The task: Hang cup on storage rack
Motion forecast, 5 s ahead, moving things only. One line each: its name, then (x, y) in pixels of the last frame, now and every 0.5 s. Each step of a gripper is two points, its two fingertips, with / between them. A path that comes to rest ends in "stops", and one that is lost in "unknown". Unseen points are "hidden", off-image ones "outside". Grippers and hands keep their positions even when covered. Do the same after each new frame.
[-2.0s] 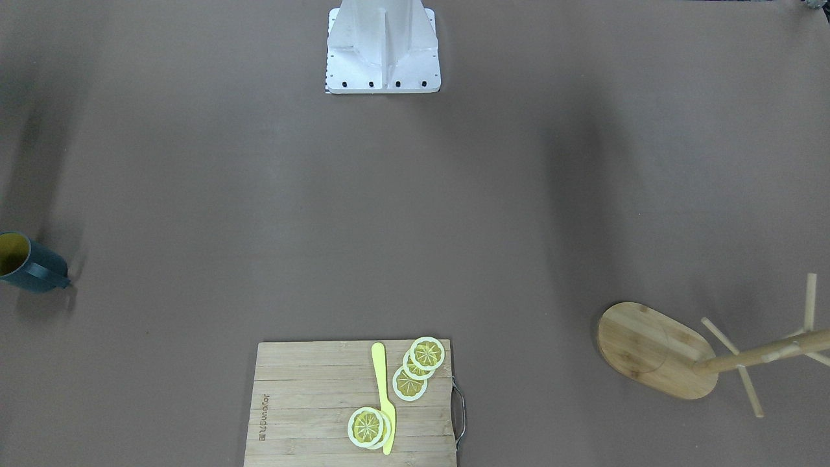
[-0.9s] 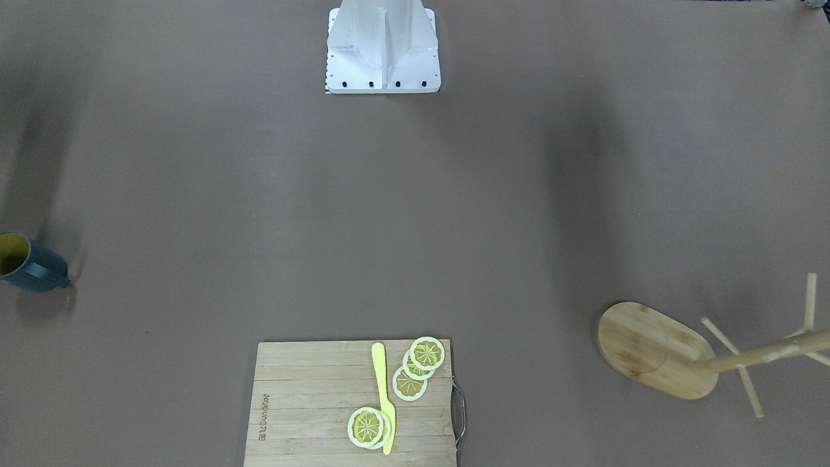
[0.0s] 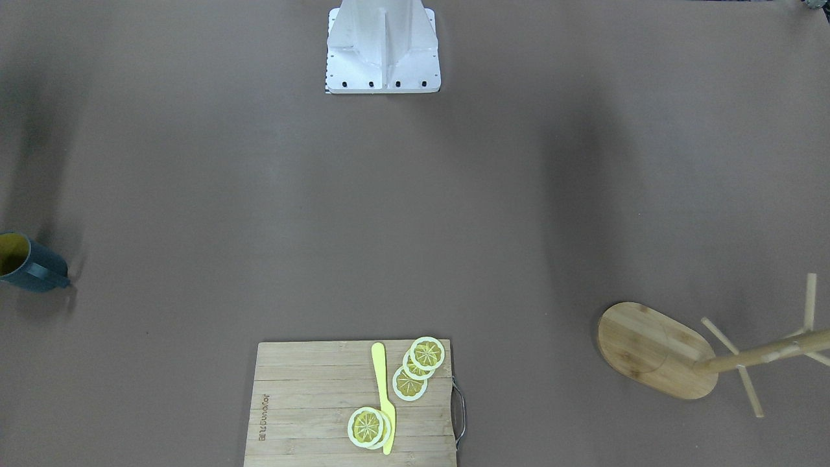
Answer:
blue mug with yellow interior: (29, 263) (29, 263) (29, 263) (29, 263) (29, 263) (67, 272) (106, 281) (226, 270) (385, 249) (397, 235) (402, 224)
robot's right gripper: outside outside outside (1, 247)/outside (8, 248)/outside (4, 253)/(2, 253) (26, 271)/(24, 271) (232, 262)/(230, 263) (359, 248)/(357, 248) (381, 232)/(379, 233) (375, 222)/(374, 223)

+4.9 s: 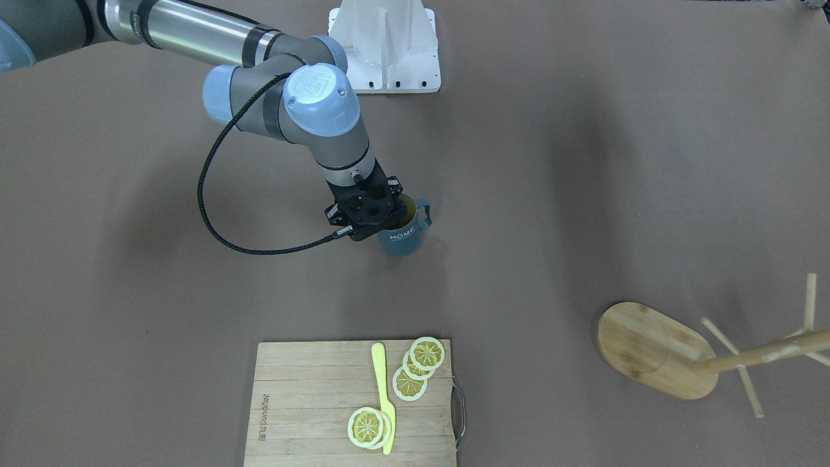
blue mug with yellow interior: (402, 224) (402, 224) (402, 224) (402, 224) (402, 224) (402, 224) (402, 224) (402, 224) (402, 224) (395, 218) (384, 208)
robot's left gripper: outside outside outside outside/(806, 132) (737, 202)/(692, 160) (570, 229)/(549, 186) (477, 233)/(462, 190) (438, 227)/(424, 186) (431, 231)/(416, 194) (428, 225)/(423, 213) (411, 207)/(406, 198)
robot's right gripper: (376, 225)/(374, 226) (384, 212)/(374, 217) (408, 185)/(368, 209) (367, 208)/(316, 231) (273, 252)/(217, 268) (221, 275)/(164, 289) (215, 287)/(159, 302) (212, 292)/(157, 307) (213, 293)/(157, 307) (216, 292)/(161, 306) (219, 291)/(164, 305)

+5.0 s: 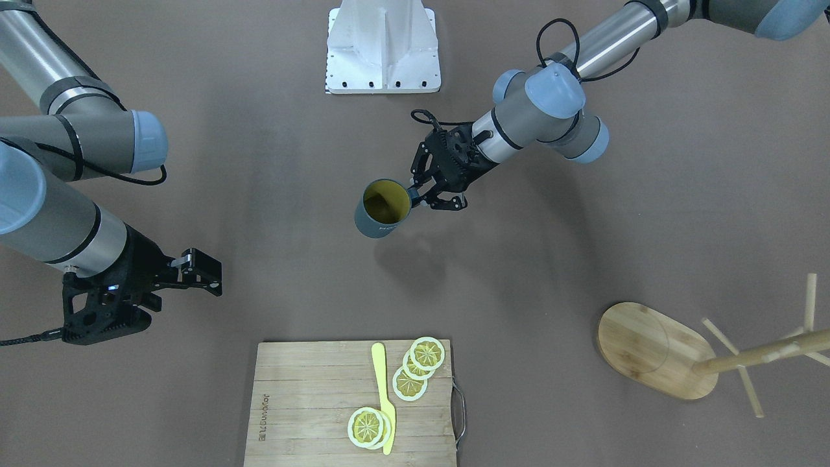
blue mug with yellow interior: (384, 208) (403, 227) (453, 266) (526, 283) (598, 284) (671, 285) (707, 296) (728, 310) (735, 328) (749, 346) (753, 357)
robot's left gripper: (410, 206)/(405, 197) (415, 206)/(408, 196) (452, 245)/(442, 236) (512, 277)/(506, 270) (570, 261)/(572, 255) (635, 247)/(643, 242) (688, 253)/(702, 250) (685, 271)/(700, 268) (690, 286)/(706, 284) (707, 306)/(722, 303) (710, 320)/(726, 318)
robot's right gripper: (220, 291)/(164, 305) (226, 288)/(171, 303) (232, 285)/(178, 301) (238, 285)/(183, 301) (241, 281)/(186, 298) (246, 279)/(189, 296) (251, 276)/(195, 294) stops

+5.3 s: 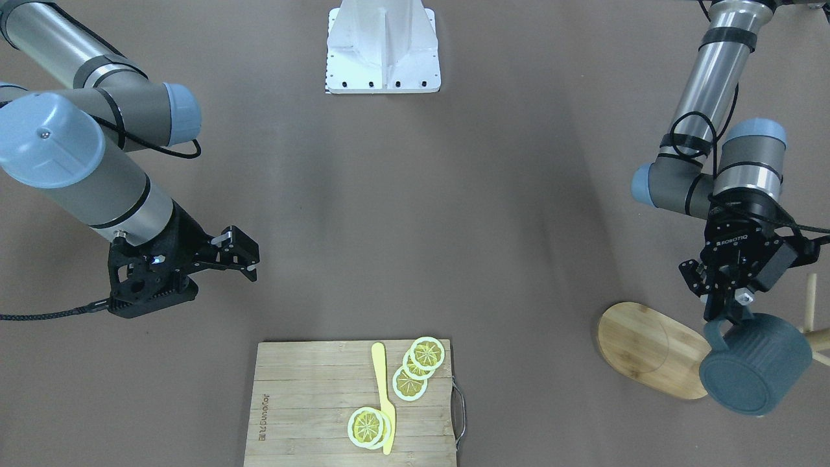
blue mug with yellow interior: (756, 363) (759, 358) (762, 352) (765, 348) (761, 352) (757, 356) stops
robot's left gripper: (713, 324)/(728, 322) (719, 322)/(735, 321) (729, 315)/(744, 314) (727, 313)/(742, 312) (723, 313)/(745, 311) (708, 309)/(765, 303) (712, 279)/(783, 267) (741, 216)/(818, 193) (777, 167)/outside outside outside
robot's right gripper: (254, 277)/(197, 295) (257, 277)/(201, 295) (261, 276)/(205, 294) (262, 276)/(206, 293) (262, 275)/(206, 293) (261, 274)/(206, 292) (257, 270)/(201, 288) (198, 281)/(141, 293) (57, 292)/(1, 292) outside outside

